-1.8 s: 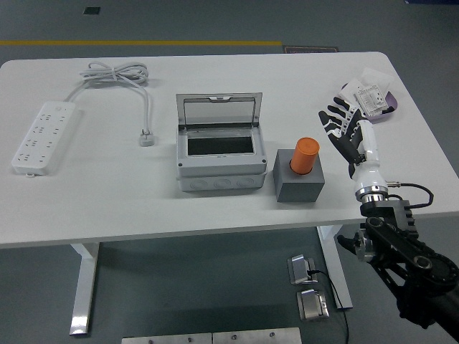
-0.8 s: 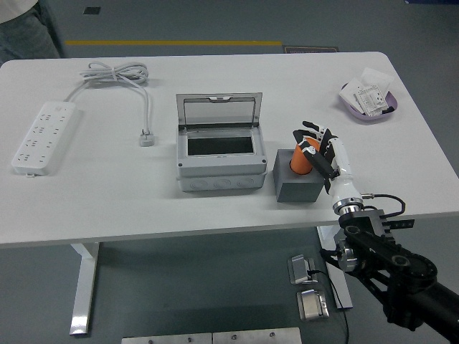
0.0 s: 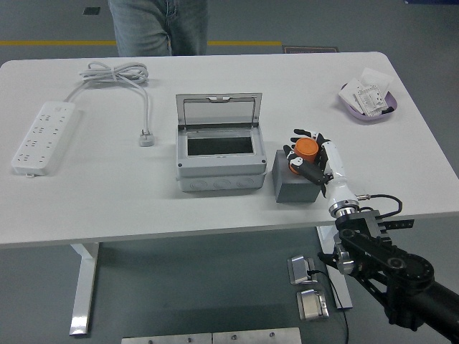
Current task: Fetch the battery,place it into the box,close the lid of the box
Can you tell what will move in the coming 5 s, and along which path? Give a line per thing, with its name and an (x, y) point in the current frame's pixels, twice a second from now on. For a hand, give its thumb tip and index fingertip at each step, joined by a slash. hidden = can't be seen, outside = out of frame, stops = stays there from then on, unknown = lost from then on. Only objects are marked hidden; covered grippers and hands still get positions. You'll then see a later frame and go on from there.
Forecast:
orange cylindrical battery: (303, 157) (303, 157) (306, 157) (308, 143) (273, 120) (232, 122) (225, 126) (228, 133) (225, 145) (221, 146) (218, 148)
gray block with round recess: (297, 176) (297, 177) (296, 180) (298, 186) stops
black and white robot hand: (285, 148)/(295, 130) (290, 149)/(294, 132) (294, 147)/(293, 131) (292, 129)/(289, 116) (252, 113)/(248, 98) (216, 130)/(213, 103) (212, 136)/(208, 110) (201, 135)/(204, 100) (184, 115)/(203, 70) (189, 73)/(214, 38) (191, 65)/(213, 41)
human hand on the left: outside outside outside (152, 26)/(143, 34) (191, 114)/(177, 128) (191, 118)/(177, 131) stops
human hand on the right: outside outside outside (272, 43)/(273, 51) (244, 113)/(263, 132) (249, 115)/(266, 130) (248, 115)/(266, 129) (248, 115)/(266, 129) (245, 116)/(265, 130) (227, 125)/(246, 142) (227, 128)/(239, 148)

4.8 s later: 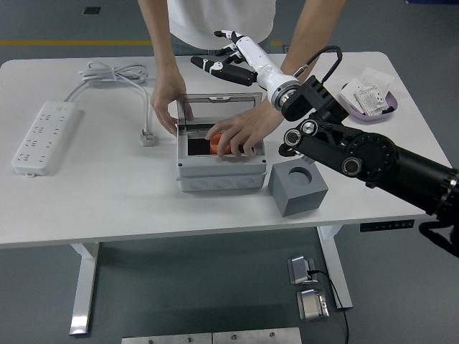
orange cylindrical battery: (222, 146) (214, 150) (211, 152) stops
transparent hinged box lid: (219, 110) (219, 110) (219, 111) (219, 119) (219, 128) (219, 133) (220, 140) stops
black and white robot hand: (191, 59)/(214, 33) (191, 74)/(212, 53) (191, 91)/(210, 71) (192, 114)/(208, 92) (191, 131)/(204, 109) (197, 136)/(211, 115) (211, 137)/(223, 119) (213, 151)/(227, 130) (353, 100)/(349, 70) (444, 86)/(429, 49) (458, 91)/(450, 45)
human hand on the left: (191, 119)/(177, 132) (191, 118)/(177, 132) (191, 119)/(177, 132) (190, 117)/(177, 132) (191, 119)/(177, 133) (191, 119)/(176, 133) (169, 54)/(162, 81) outside outside outside outside
human hand on the right: (207, 137)/(220, 156) (257, 115)/(266, 137) (250, 117)/(265, 133) (250, 116)/(266, 129) (251, 116)/(270, 125) (250, 115)/(271, 125) (247, 115)/(271, 124) outside outside outside outside

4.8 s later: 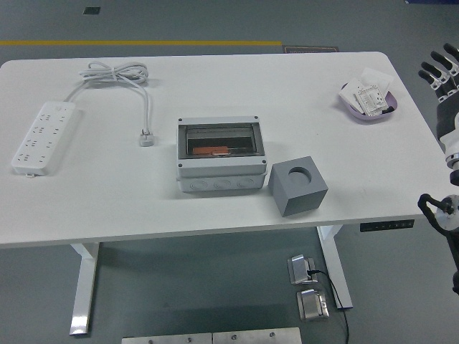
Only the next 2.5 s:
black and white robot hand: (457, 90)/(445, 46) (458, 93)/(456, 44) (458, 93)/(458, 46) (458, 93)/(458, 47) (458, 90)/(458, 41) (458, 85)/(458, 33)

